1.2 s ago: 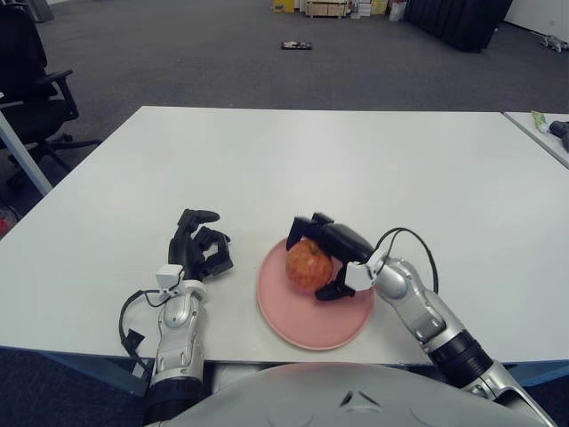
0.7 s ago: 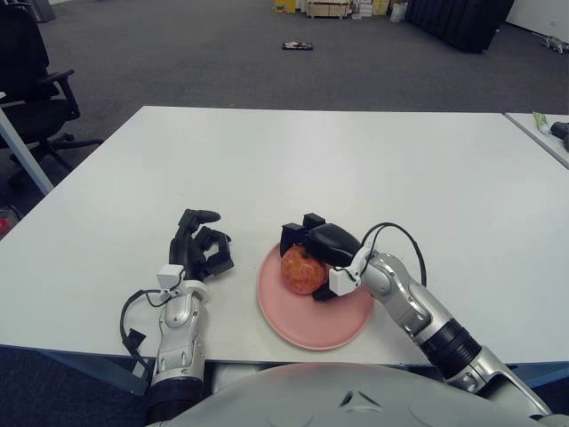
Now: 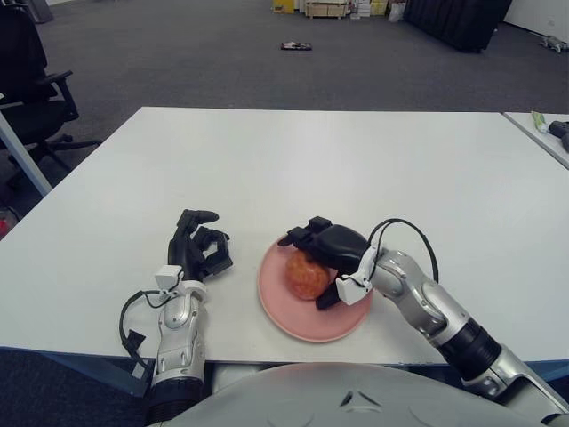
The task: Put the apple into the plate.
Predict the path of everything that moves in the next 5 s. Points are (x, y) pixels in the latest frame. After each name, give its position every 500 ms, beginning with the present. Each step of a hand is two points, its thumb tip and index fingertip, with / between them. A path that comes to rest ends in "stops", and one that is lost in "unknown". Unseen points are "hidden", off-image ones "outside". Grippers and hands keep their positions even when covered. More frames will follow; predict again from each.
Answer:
right robot hand: (318, 305)/(279, 243) (336, 298)/(294, 221) (354, 291)/(308, 198) (368, 279)/(324, 175) (380, 251)/(360, 190) (391, 223)/(397, 206) (392, 230)/(398, 223) (394, 231)/(400, 227) (396, 233)/(402, 229) stops

